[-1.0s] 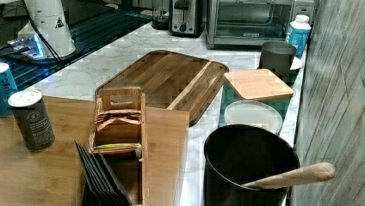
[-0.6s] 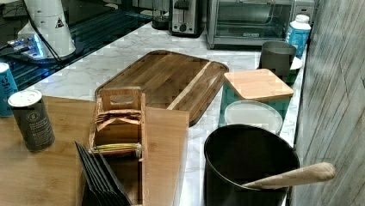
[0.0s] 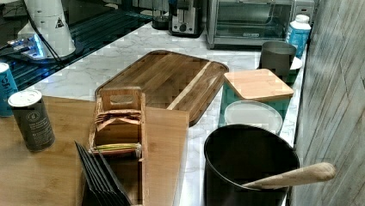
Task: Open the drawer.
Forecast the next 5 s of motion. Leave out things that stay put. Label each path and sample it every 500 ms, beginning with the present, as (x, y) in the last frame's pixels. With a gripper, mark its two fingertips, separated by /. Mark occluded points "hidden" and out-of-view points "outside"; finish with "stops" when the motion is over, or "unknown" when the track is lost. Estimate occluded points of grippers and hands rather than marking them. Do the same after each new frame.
wooden drawer: hidden hidden hidden hidden hidden hidden hidden hidden hidden (92, 150) (98, 135)
black robot gripper: outside outside (133, 62)/(148, 48) (129, 70)/(144, 56) (122, 84)/(137, 69) (117, 94)/(133, 79) (112, 104)/(129, 89) (109, 110)/(125, 97) (107, 116)/(121, 105) (110, 104)/(123, 96) (119, 89)/(132, 83)

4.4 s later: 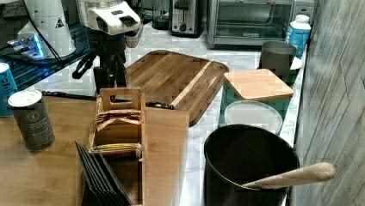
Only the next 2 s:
wooden drawer: (91, 154) (97, 138) (102, 122) (105, 113) (107, 109)
black robot gripper: (108, 107)/(121, 99) (117, 92)/(131, 86) (126, 78)/(140, 72) (130, 69)/(143, 64) (131, 65)/(143, 60)

